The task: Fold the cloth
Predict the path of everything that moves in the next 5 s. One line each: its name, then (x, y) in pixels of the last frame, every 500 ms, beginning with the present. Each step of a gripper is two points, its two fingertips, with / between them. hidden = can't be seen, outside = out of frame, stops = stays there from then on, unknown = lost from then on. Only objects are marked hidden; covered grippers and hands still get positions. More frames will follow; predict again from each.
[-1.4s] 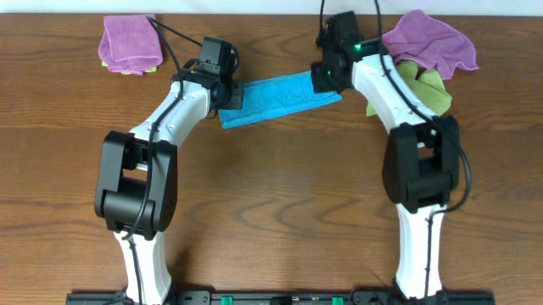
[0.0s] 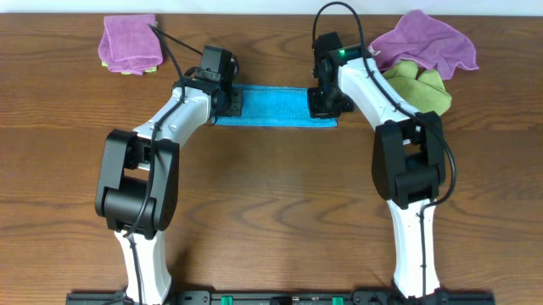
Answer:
blue cloth: (274, 106) (267, 114) (260, 123) (256, 128) stops
robot's left gripper: (230, 105)/(230, 105) (227, 118)/(227, 118) (213, 134)/(214, 134) (210, 134)/(210, 134) (210, 133)/(210, 133) (203, 126)/(204, 126) (203, 114)/(204, 114) (205, 116)/(206, 116) stops
robot's right gripper: (323, 118)/(323, 118) (314, 126)/(314, 126) (307, 138)/(307, 138) (300, 143)/(305, 143) (300, 106)/(327, 104) (316, 102)/(343, 101) (326, 91)/(356, 91) (324, 99)/(355, 100) (320, 128)/(345, 134) (311, 128)/(332, 136) (295, 129)/(306, 137)

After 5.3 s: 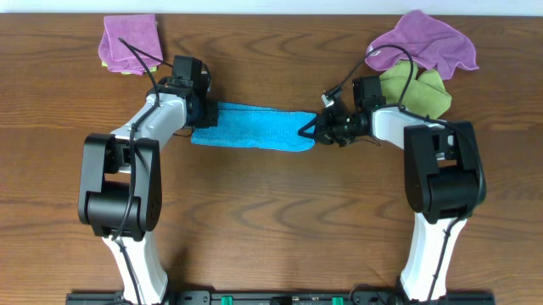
blue cloth: (254, 127) (255, 123) (256, 120) (257, 120) (258, 120) (259, 120) (260, 120) (260, 120) (260, 120) (260, 120) (258, 114)
robot's left gripper: (207, 118)/(207, 118) (216, 119)/(216, 119) (234, 118)/(234, 118) (236, 118)/(236, 118) (226, 109)/(227, 109) (219, 116)/(220, 116) (214, 113)/(215, 113) (214, 119)/(214, 119) (213, 113)/(213, 113) (217, 113)/(218, 113) (218, 123)/(219, 123)
robot's right gripper: (301, 132)/(301, 132) (301, 108)/(301, 108) (285, 110)/(285, 110) (287, 114)/(287, 114) (291, 113)/(291, 113) (293, 112)/(293, 112) (295, 111)/(295, 111) (297, 109)/(297, 109) (297, 109)/(297, 109) (297, 109)/(297, 109) (293, 103)/(293, 103)

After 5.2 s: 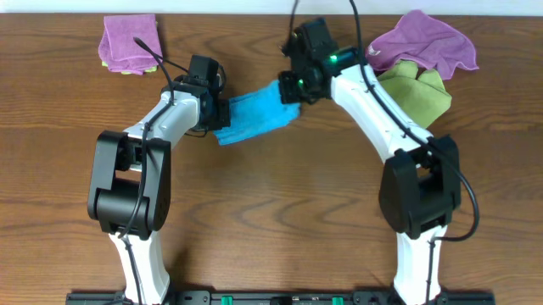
robot's left gripper: (220, 122)/(221, 122) (229, 118)/(229, 118) (235, 112)/(235, 112) (189, 66)/(190, 65) (153, 75)/(154, 75) (151, 77)/(152, 77) (158, 100)/(176, 96) (200, 132)/(224, 122) (209, 135)/(230, 118) (213, 134)/(232, 114) (221, 134)/(240, 114)
robot's right gripper: (280, 91)/(280, 91) (251, 97)/(251, 97) (254, 96)/(254, 96) (257, 96)/(257, 96) (252, 109)/(252, 109) (213, 123)/(234, 112) (245, 102)/(271, 93) (297, 88)/(329, 79) (300, 91)/(300, 91) (285, 96)/(285, 96) (280, 102)/(280, 102)

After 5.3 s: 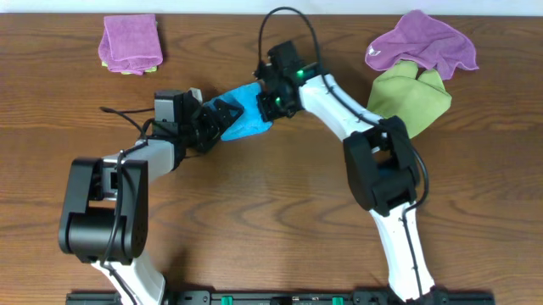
blue cloth: (238, 112) (211, 72) (184, 32) (144, 6) (118, 12) (129, 30) (130, 34) (129, 36) stops
robot's left gripper: (224, 131)/(242, 111) (233, 127)/(233, 127) (209, 41)/(209, 41) (117, 17)/(117, 16) (119, 22)/(118, 21) (136, 46)/(124, 13) (129, 54)/(121, 16) (118, 72)/(125, 32) (104, 96)/(154, 80) (94, 183)/(147, 171) (105, 225)/(156, 211)
robot's right gripper: (261, 114)/(261, 114) (262, 119)/(262, 119) (297, 102)/(297, 102) (299, 111)/(299, 111) (305, 118)/(305, 118) (306, 118)/(306, 118) (306, 117)/(306, 117) (306, 120)/(306, 120) (351, 108)/(404, 93) (381, 183)/(435, 172) (382, 191)/(435, 182)

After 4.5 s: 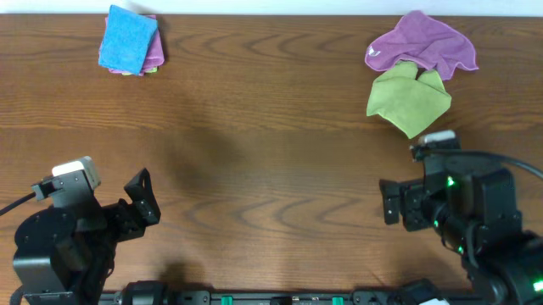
robot's left gripper: (94, 183)/(147, 171) (105, 225)/(156, 211) (81, 199)/(136, 184) (103, 187)/(150, 176) (127, 192)/(171, 186) (130, 192)/(173, 186) (125, 191)/(170, 187) stops
robot's right gripper: (381, 183)/(435, 172) (382, 191)/(435, 182) (381, 191)/(435, 182) (382, 191)/(435, 182) (381, 191)/(435, 182) (381, 191)/(435, 182) (381, 191)/(435, 182) (381, 191)/(435, 182) (399, 178)/(455, 163) (379, 218)/(425, 203) (372, 224)/(416, 209)

